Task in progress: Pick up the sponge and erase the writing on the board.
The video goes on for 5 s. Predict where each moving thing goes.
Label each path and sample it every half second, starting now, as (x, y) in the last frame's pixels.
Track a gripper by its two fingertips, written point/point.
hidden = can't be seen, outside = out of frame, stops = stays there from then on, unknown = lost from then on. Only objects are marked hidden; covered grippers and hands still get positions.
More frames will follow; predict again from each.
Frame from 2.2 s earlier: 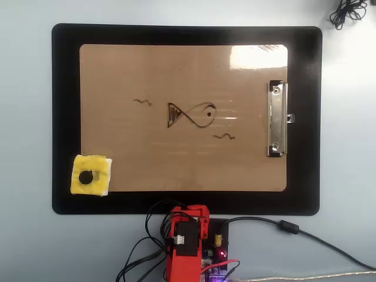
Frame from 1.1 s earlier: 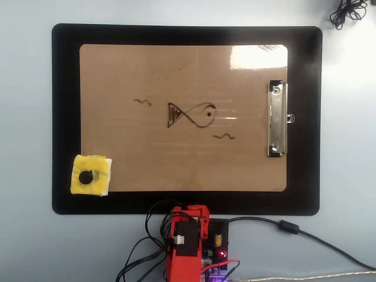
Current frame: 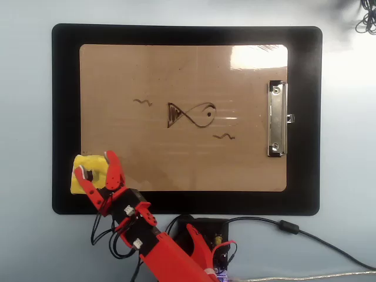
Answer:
yellow sponge with black knob: (91, 175) (91, 175) (91, 175) (91, 175) (91, 175) (91, 175) (139, 158) (198, 136) (234, 136) (227, 142) (235, 152)
red robot gripper: (79, 167)/(107, 152) (58, 167)/(81, 151) (73, 175)/(92, 157) (77, 179)/(92, 160) (78, 181)/(90, 162) (79, 182)/(88, 165) (126, 159)/(138, 148) (185, 131)/(201, 126) (224, 123)/(234, 122) (220, 127)/(230, 127) (229, 136)/(240, 137)

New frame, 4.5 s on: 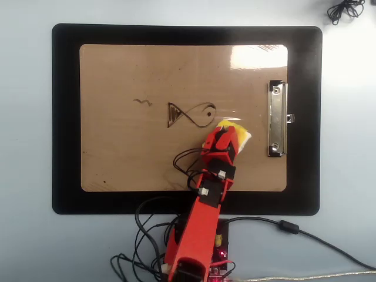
yellow sponge with black knob: (227, 142) (235, 152) (238, 153) (230, 136) (216, 119) (209, 122) (216, 130) (222, 138) (228, 144) (232, 146) (219, 143)
red robot gripper: (220, 127)/(230, 127) (229, 136)/(240, 137) (234, 137)/(245, 139) (226, 119)/(239, 121) (211, 103)/(223, 104) (205, 108)/(216, 108) (212, 115)/(223, 116) (219, 122)/(230, 123) (225, 128)/(236, 129) (229, 130)/(241, 132) (217, 128)/(228, 129)

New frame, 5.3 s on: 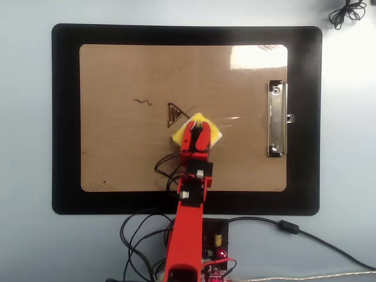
yellow sponge with black knob: (197, 136) (192, 126) (183, 118) (175, 109) (169, 104) (172, 113) (189, 122) (194, 118) (177, 116) (159, 115) (140, 121)
red robot gripper: (193, 122)/(204, 122) (187, 113)/(199, 113) (178, 104)/(189, 103) (168, 94)/(180, 93) (162, 90)/(173, 89) (166, 99)/(177, 98) (183, 108)/(194, 107) (189, 104)/(200, 103) (170, 103)/(181, 101) (151, 101)/(162, 100) (131, 107)/(143, 105)

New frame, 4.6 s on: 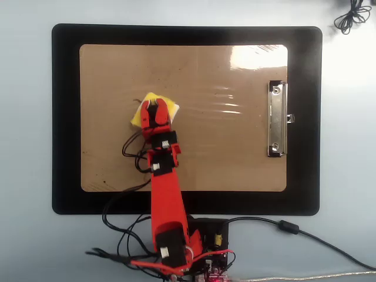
yellow sponge with black knob: (155, 115) (136, 122) (117, 129) (99, 137) (102, 171) (104, 175) stops
red robot gripper: (147, 101)/(159, 99) (127, 109)/(139, 106) (108, 116)/(120, 113) (89, 124)/(100, 120) (88, 160)/(100, 154) (88, 165)/(101, 158) (80, 163)/(104, 153) (123, 154)/(143, 151) (186, 176)/(193, 177) (183, 183)/(189, 185) (184, 193)/(190, 194)

